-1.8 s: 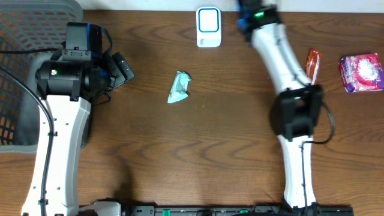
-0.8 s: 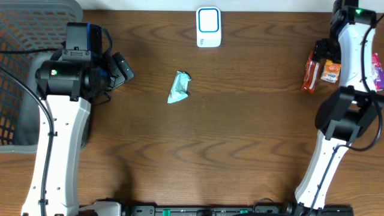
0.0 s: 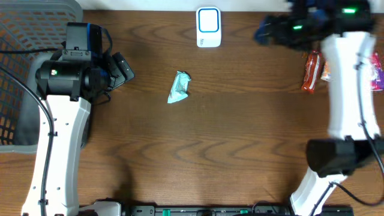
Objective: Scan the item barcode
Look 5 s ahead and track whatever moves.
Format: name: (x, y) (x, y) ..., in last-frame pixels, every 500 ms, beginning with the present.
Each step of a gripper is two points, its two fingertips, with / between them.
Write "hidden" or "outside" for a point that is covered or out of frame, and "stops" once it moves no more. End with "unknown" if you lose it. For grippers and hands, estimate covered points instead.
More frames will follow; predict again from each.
light teal packet: (179, 87) (179, 87) (179, 87) (180, 89) (219, 89) hidden (242, 96) (242, 96) (242, 96) (241, 97) (237, 93)
right gripper: (258, 37)/(287, 40) (187, 67)/(221, 73) (175, 83)/(202, 91) (179, 84)/(188, 88) (212, 83)/(222, 83) (231, 86)/(241, 80) (217, 87)/(239, 82) (218, 78)/(246, 73) (243, 88)/(263, 84) (241, 96)/(250, 94) (236, 90)/(244, 88)

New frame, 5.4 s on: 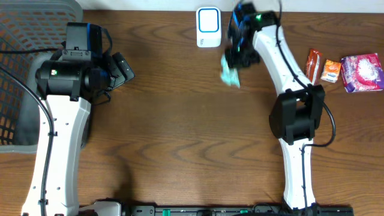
light teal packet: (230, 71) (223, 50) (217, 29) (242, 64) (236, 63) (227, 46) (224, 29) (268, 48) (331, 69) (346, 86) hidden
right gripper: (229, 65)/(237, 64) (221, 47)/(229, 46) (214, 29)/(222, 28) (235, 61)/(244, 59) (230, 60)/(239, 59) (223, 46)/(232, 44) (221, 30)/(229, 29) (263, 45)/(271, 44) (317, 53)/(335, 55) (314, 64)/(346, 69) (300, 87)/(336, 94)

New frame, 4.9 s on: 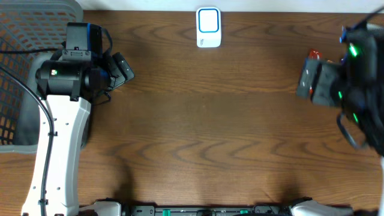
right gripper: (300, 84)/(336, 91) (300, 99)/(338, 103) (300, 113)/(341, 115) (300, 127)/(342, 127) (295, 132)/(336, 132) (279, 126)/(317, 124) (275, 124)/(312, 122) stops

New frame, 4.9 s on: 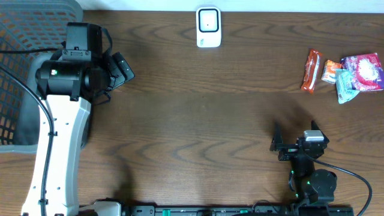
left gripper: (97, 95)/(128, 76) (97, 95)/(128, 76) (97, 95)/(128, 76) (97, 95)/(128, 76) (97, 95)/(128, 76) (97, 95)/(128, 76) (98, 97)/(130, 81) (99, 100)/(133, 88) (100, 103)/(136, 94) (105, 123)/(143, 123) (105, 133)/(143, 137)

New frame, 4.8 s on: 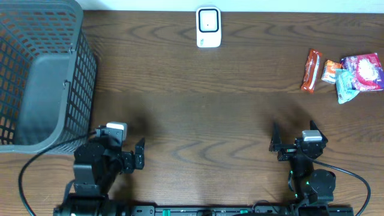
left gripper: (106, 133)/(144, 138) (104, 133)/(140, 136) (105, 121)/(140, 125) (106, 119)/(141, 123) (107, 119)/(141, 124) (100, 121)/(135, 122) (97, 122)/(132, 121) stops

